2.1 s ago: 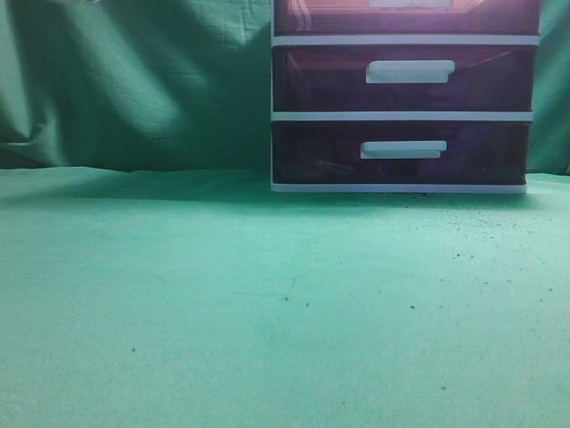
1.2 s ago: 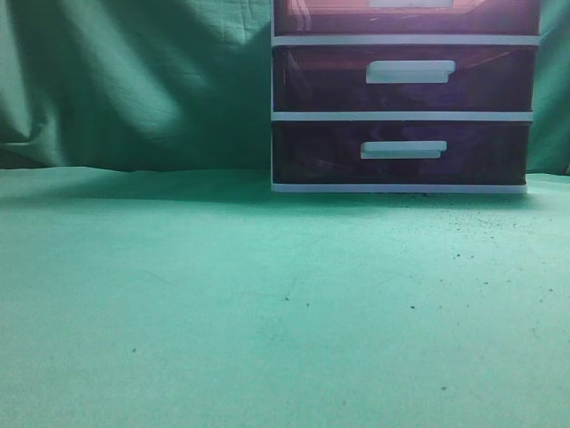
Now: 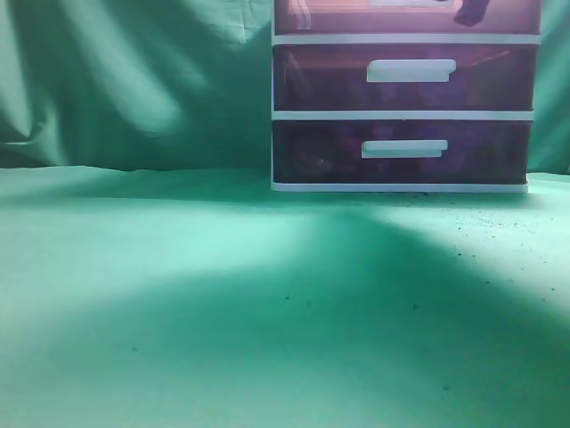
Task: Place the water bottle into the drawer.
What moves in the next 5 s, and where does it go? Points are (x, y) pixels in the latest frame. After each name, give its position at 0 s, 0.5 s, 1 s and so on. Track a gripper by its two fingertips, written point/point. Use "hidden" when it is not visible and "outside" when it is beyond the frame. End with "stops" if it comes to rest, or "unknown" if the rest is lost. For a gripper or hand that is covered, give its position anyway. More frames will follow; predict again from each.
clear water bottle: hidden hidden hidden hidden hidden hidden hidden (316, 7) (331, 7) (357, 5) (389, 7)
black robot gripper: (463, 22)/(438, 0) (452, 42)/(421, 2) (491, 27)/(470, 1) (530, 11)/(518, 0) (540, 10)/(528, 2) (537, 16)/(525, 8) (537, 19)/(525, 11) (537, 22)/(525, 15) (536, 23)/(525, 16) (535, 23)/(523, 16) (533, 22)/(520, 15)

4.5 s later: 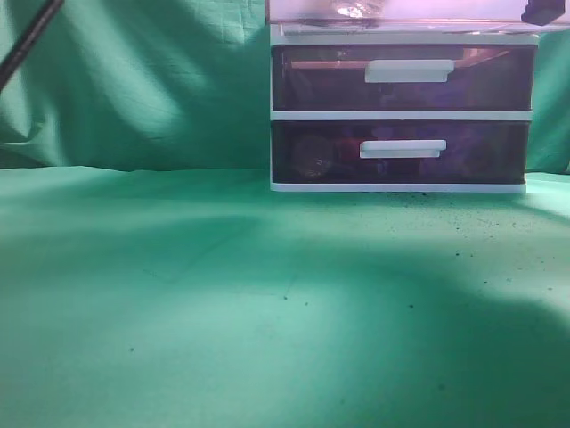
clear water bottle: (358, 5) (391, 7) (423, 8) (434, 10) (430, 11) (425, 13) (421, 15) stops
black robot gripper: (535, 23)/(523, 16) (533, 22)/(520, 15) (530, 22)/(517, 15) (520, 18)/(507, 12) (504, 19)/(488, 10) (487, 28)/(464, 9) (471, 37)/(441, 9) (457, 35)/(424, 11) (445, 26)/(412, 15) outside outside

